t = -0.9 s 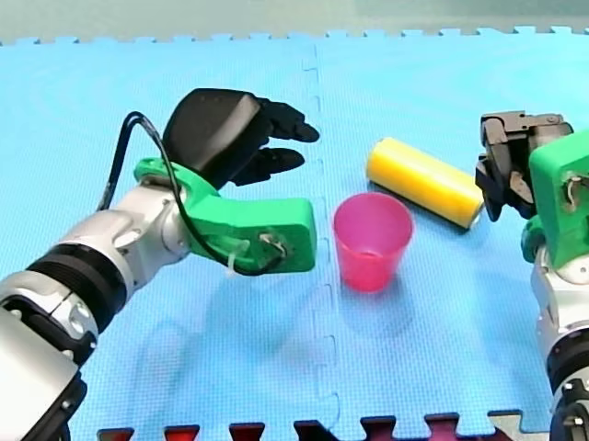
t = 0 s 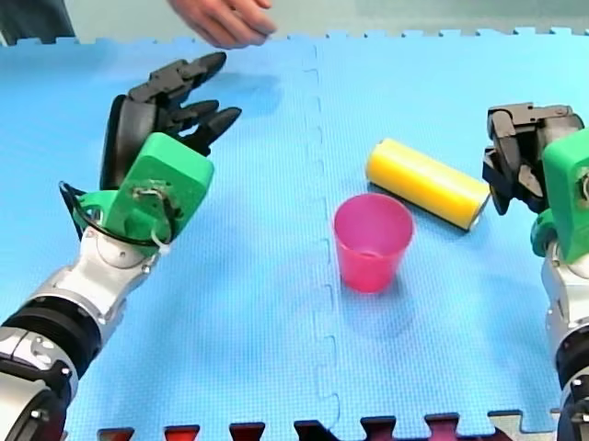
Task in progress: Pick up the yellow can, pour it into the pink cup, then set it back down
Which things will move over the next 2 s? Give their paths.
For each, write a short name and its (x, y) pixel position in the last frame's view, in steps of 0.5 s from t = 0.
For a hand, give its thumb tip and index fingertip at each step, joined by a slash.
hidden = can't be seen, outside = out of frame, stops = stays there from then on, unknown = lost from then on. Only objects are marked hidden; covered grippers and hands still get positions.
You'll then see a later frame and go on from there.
yellow can: (428, 184) (428, 184) (367, 166) (263, 181) (224, 220)
human hand: (269, 6)/(273, 30) (391, 98)/(397, 128) (364, 139)/(362, 183) (281, 173)/(243, 211) (262, 232)/(199, 251)

